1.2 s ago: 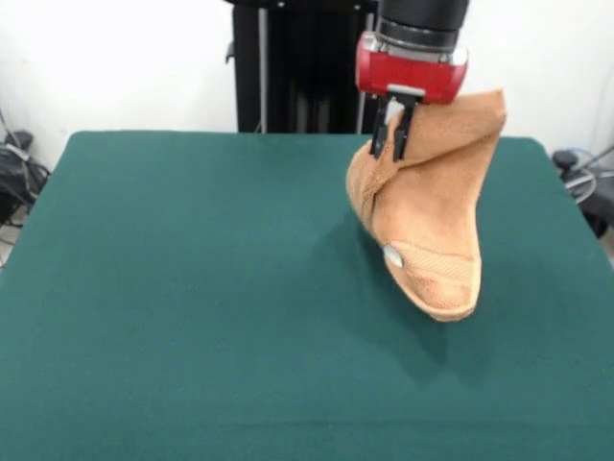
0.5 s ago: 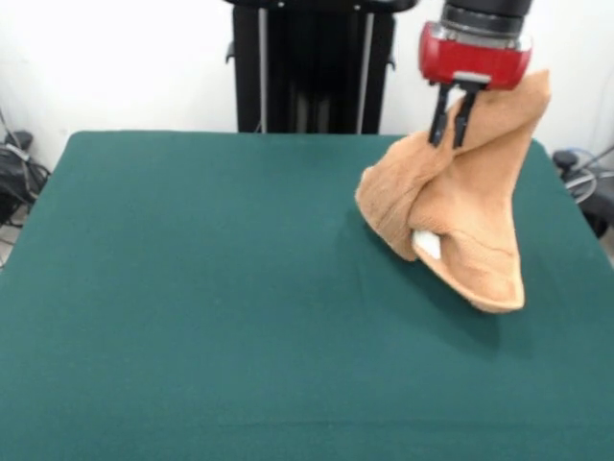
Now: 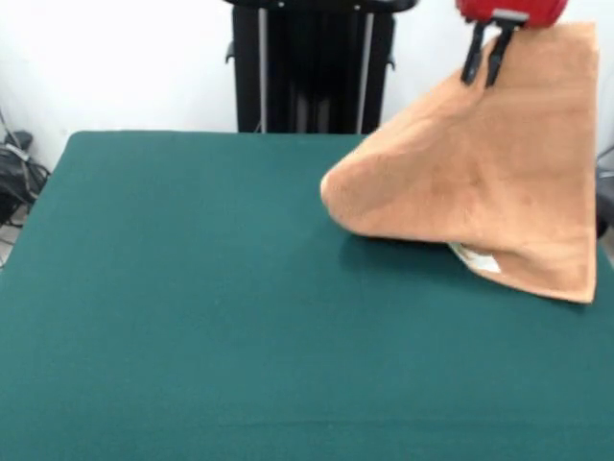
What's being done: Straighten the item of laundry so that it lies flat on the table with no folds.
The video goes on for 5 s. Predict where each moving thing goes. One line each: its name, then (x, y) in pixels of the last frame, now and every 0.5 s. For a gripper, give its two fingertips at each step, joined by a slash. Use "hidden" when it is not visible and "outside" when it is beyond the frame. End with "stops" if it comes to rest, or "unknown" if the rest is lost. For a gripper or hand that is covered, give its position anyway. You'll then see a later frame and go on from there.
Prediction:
orange towel: (493, 168) (493, 140) (435, 137) (415, 112) (412, 68) (392, 53) (383, 106) (403, 178) (407, 231) (411, 249) (414, 203)
gripper: (479, 86)/(478, 85) (466, 53)/(465, 53) (413, 35)/(412, 35) outside outside outside outside (389, 69)/(387, 68) (377, 166)/(375, 166) (394, 180)/(392, 180) (407, 120)/(405, 120)

